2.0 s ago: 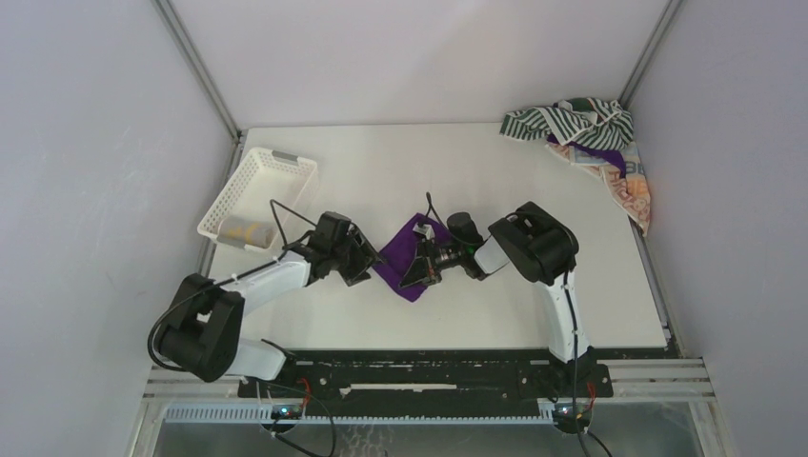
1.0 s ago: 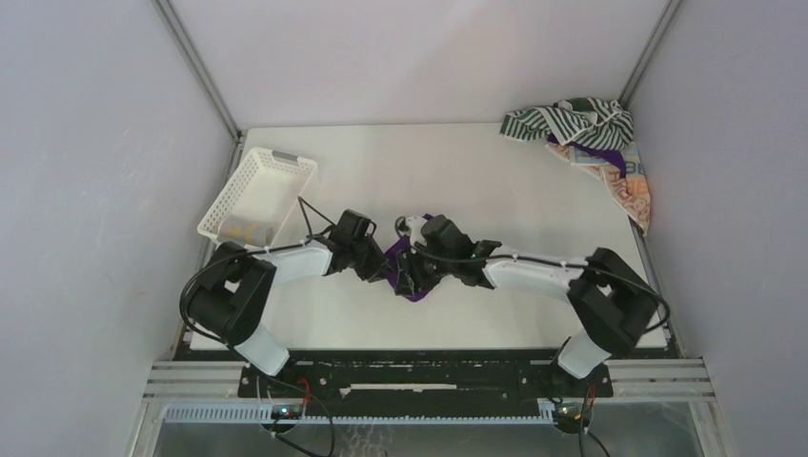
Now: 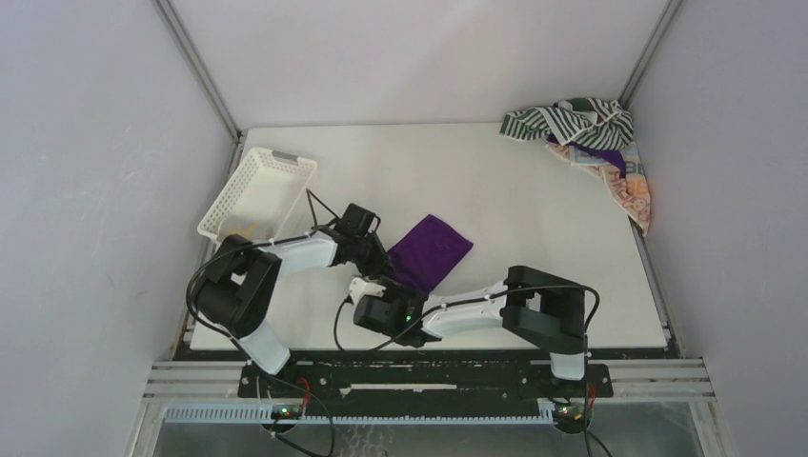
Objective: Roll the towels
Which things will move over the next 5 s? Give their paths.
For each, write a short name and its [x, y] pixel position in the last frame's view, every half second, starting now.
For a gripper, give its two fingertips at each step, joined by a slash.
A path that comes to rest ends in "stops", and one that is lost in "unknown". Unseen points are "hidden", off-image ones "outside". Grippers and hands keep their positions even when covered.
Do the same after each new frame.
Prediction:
robot's left gripper: [392, 275]/[397, 272] [391, 275]/[398, 271] [361, 251]/[376, 237] [379, 265]/[396, 253] [386, 271]/[403, 259] [393, 269]/[406, 259] [395, 269]/[407, 259] [396, 270]/[409, 260] [386, 277]/[402, 264] [372, 275]/[388, 257] [387, 277]/[403, 259]
robot's right gripper: [399, 302]/[407, 286] [408, 290]/[410, 288] [412, 284]/[413, 284] [417, 284]/[417, 285] [416, 284]/[416, 284] [416, 276]/[421, 277] [405, 288]/[417, 275] [420, 293]/[428, 279] [416, 291]/[418, 288] stops

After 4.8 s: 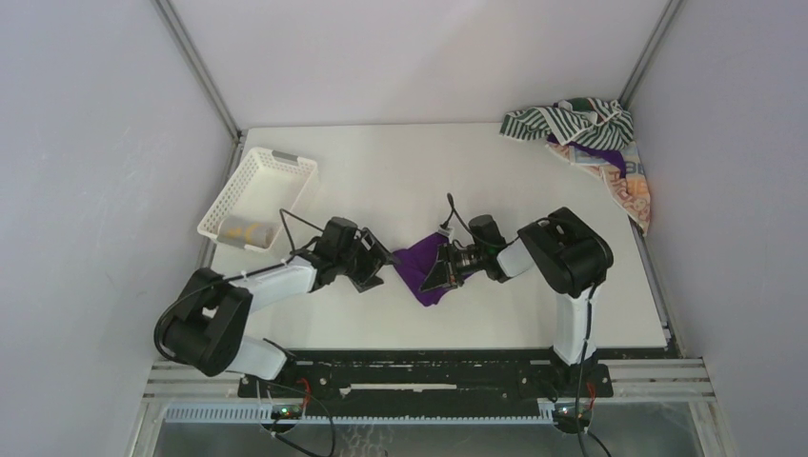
robot's left gripper: [383, 279]/[399, 261] [393, 273]/[408, 256] [399, 271]/[414, 255] [405, 270]/[415, 261] [406, 270]/[411, 265] [406, 270]/[411, 265] [406, 270]/[412, 266] [407, 270]/[412, 266] [407, 270]/[413, 266] [408, 270]/[413, 266] [384, 265]/[400, 248]
robot's right gripper: [419, 290]/[420, 290] [421, 289]/[422, 290] [421, 289]/[422, 290] [421, 289]/[422, 290] [419, 271]/[427, 270] [410, 288]/[426, 272] [406, 300]/[424, 278] [420, 298]/[437, 278] [417, 302]/[431, 283] [423, 295]/[427, 290] [419, 289]/[422, 287]

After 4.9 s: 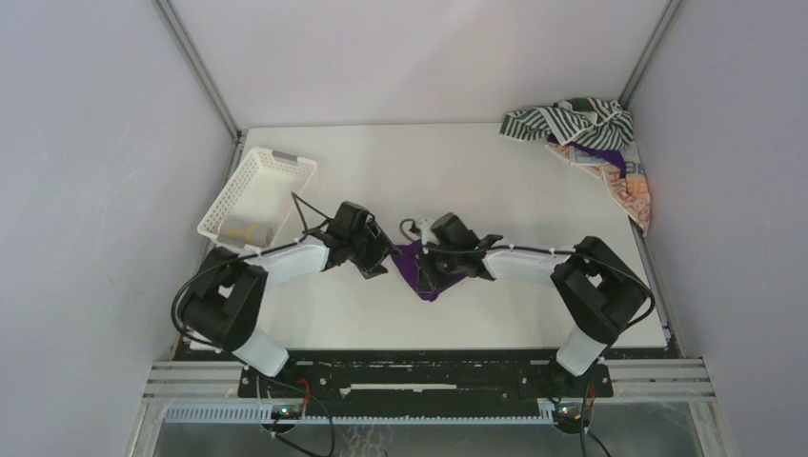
robot's left gripper: [387, 269]/[402, 253] [385, 260]/[401, 242] [399, 270]/[416, 254] [407, 270]/[417, 260] [405, 271]/[416, 262] [404, 272]/[416, 262] [405, 272]/[417, 263] [402, 274]/[417, 260] [380, 252]/[398, 233] [398, 268]/[417, 251] [407, 266]/[424, 252]
robot's right gripper: [419, 289]/[423, 287] [423, 289]/[424, 291] [425, 287]/[426, 288] [424, 286]/[428, 290] [416, 278]/[434, 271] [409, 292]/[433, 272] [418, 301]/[435, 281] [428, 294]/[434, 287] [429, 285]/[434, 282] stops

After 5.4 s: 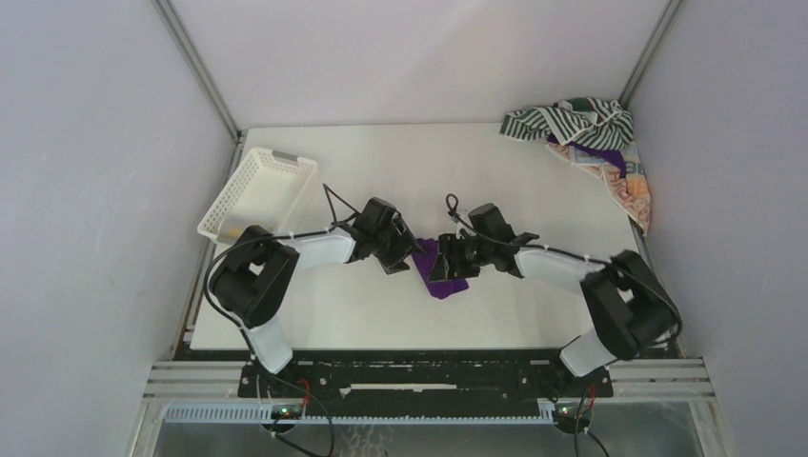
robot's right gripper: [428, 280]/[443, 278] [419, 276]/[442, 261] [436, 290]/[449, 277] [438, 288]/[443, 284] [431, 282]/[434, 283] [433, 288]/[435, 290] [434, 290]/[437, 292] [427, 288]/[436, 293] [417, 282]/[450, 271] [418, 298]/[447, 280] [431, 300]/[445, 291]

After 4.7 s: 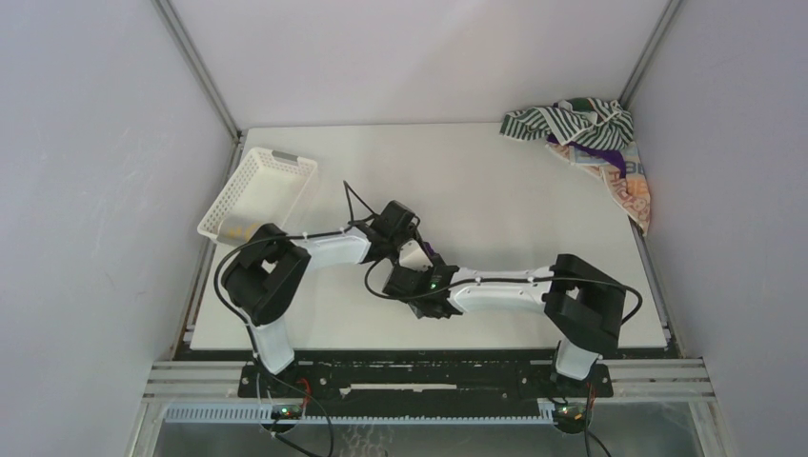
purple towel: [431, 273] [428, 273] [424, 273] [426, 274] [424, 269] [393, 242] [317, 182] [268, 158] [266, 171] [263, 201] [258, 211]
robot's left gripper: [420, 272]/[434, 263] [408, 276]/[432, 261] [408, 275]/[432, 258] [421, 279]/[437, 267] [425, 277]/[433, 271] [392, 247]/[399, 239] [318, 186]/[322, 176] [264, 158]/[266, 147] [265, 174]/[267, 164] [267, 206]/[269, 197] [258, 219]/[261, 209]
robot's right gripper: [426, 300]/[448, 286] [431, 301]/[444, 294] [426, 300]/[439, 295] [421, 297]/[433, 294] [416, 293]/[444, 286] [452, 253]/[485, 243] [473, 244]/[509, 236] stops

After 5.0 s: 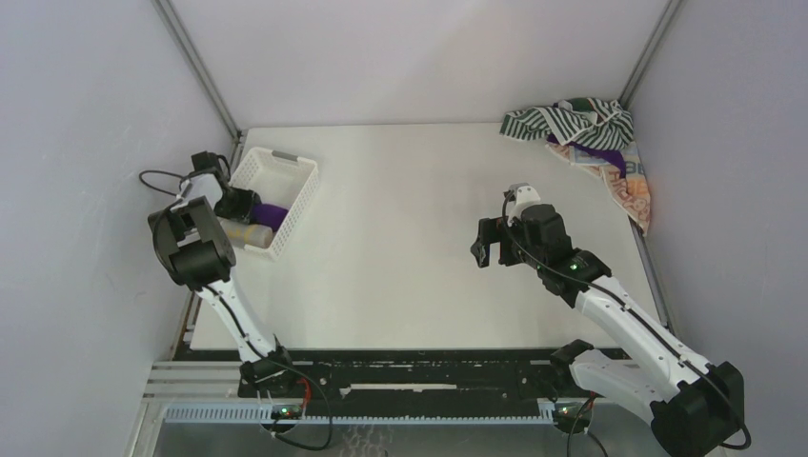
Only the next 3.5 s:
robot's left gripper: [258, 220]/[261, 209] [251, 224]/[257, 209] [249, 228]/[256, 212] [245, 231]/[254, 211] [236, 229]/[246, 208] [219, 219]/[231, 193] [198, 236]/[227, 205] [209, 259]/[249, 240]
robot's right gripper: [473, 248]/[508, 240] [475, 246]/[510, 238] [475, 245]/[510, 237] [475, 245]/[510, 236] [476, 244]/[511, 235] [481, 240]/[517, 231] [515, 234]/[556, 232] [547, 230]/[593, 232]

